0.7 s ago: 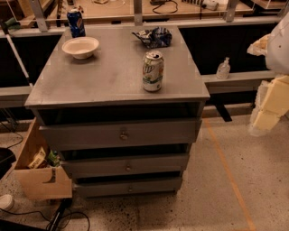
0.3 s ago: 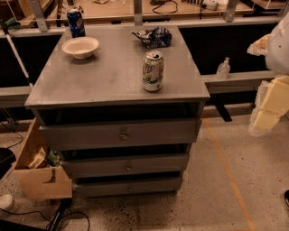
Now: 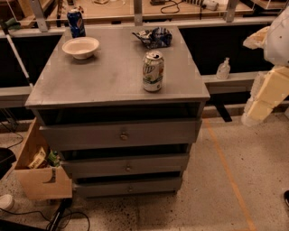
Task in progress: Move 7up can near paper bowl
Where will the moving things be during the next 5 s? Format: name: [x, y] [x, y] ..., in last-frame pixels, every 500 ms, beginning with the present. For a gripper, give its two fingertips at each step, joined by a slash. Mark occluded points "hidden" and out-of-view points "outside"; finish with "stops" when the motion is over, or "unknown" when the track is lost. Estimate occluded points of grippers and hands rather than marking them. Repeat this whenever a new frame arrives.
robot gripper with cream fingers: [247, 122]/[245, 43] [226, 101]/[233, 33] [205, 89]/[218, 30] [185, 83]/[204, 32] [169, 83]/[191, 37] [156, 80]/[181, 41] [148, 75]/[171, 45] [143, 70]/[160, 49] [141, 66]/[153, 51] [141, 64]/[151, 51] [141, 62]/[151, 50]

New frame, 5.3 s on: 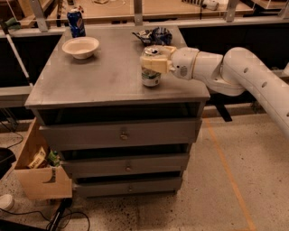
white and green 7up can: [151, 66] [154, 52] [153, 38] [144, 28] [131, 26] [122, 28] [121, 31] [120, 35] [118, 33] [117, 34] [116, 35]
robot gripper with cream fingers: [141, 60]/[151, 49] [144, 45]/[153, 36] [144, 29]/[153, 22] [134, 19]/[143, 12] [121, 18]/[130, 11] [112, 20]/[122, 14] [111, 24]/[120, 17] [110, 27]/[119, 21] [108, 26]/[117, 20] stops

